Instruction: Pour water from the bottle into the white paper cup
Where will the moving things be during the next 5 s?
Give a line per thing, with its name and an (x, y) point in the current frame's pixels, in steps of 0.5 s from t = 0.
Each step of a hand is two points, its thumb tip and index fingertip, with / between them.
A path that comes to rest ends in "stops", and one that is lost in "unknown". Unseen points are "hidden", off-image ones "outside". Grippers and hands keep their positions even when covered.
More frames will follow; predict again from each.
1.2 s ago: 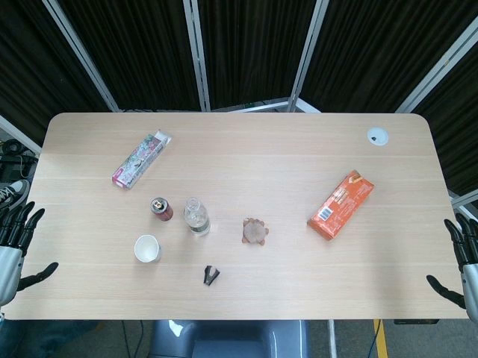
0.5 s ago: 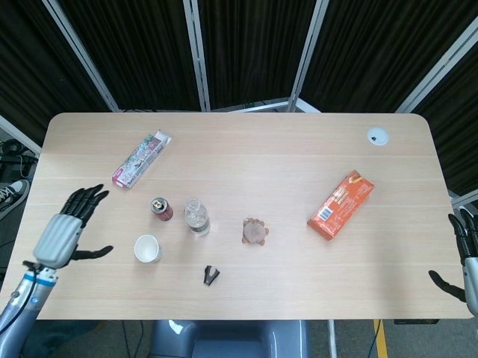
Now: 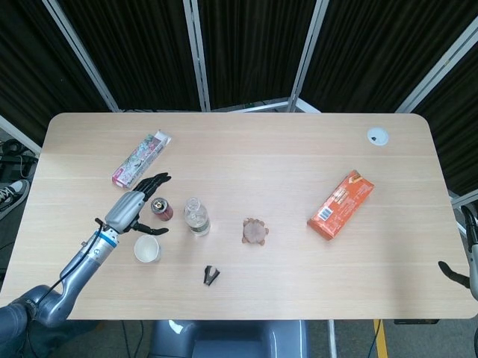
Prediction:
clear plastic water bottle: (196, 216) (196, 216) (197, 217) (199, 217) (201, 215) (195, 204) (163, 200) (113, 210) (99, 217) (111, 218) (113, 216)
left robot hand: (168, 230)/(171, 177) (190, 230)/(194, 180) (204, 233)/(208, 185) (211, 234)/(216, 197) (215, 227)/(217, 211) (211, 214)/(211, 206) (179, 211)/(180, 203) (128, 221)/(130, 210) (108, 230)/(114, 209) (113, 232)/(124, 209) (113, 231)/(128, 209)

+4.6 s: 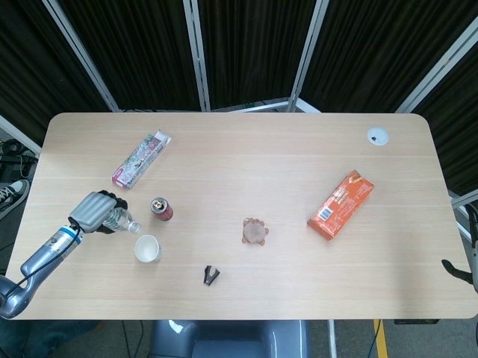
clear plastic water bottle: (113, 217) (113, 215) (112, 214) (111, 213) (111, 213) (111, 214) (117, 208) (124, 199) (128, 202) (131, 207) (131, 210)
left robot hand: (114, 231)/(126, 209) (113, 231)/(129, 209) (112, 230)/(130, 209) (111, 229)/(129, 209) (110, 229)/(129, 209) (114, 229)/(128, 208) (126, 218)/(132, 202) (141, 201)/(139, 196) (146, 206)/(143, 196) (149, 214)/(143, 188) (149, 217)/(140, 175)

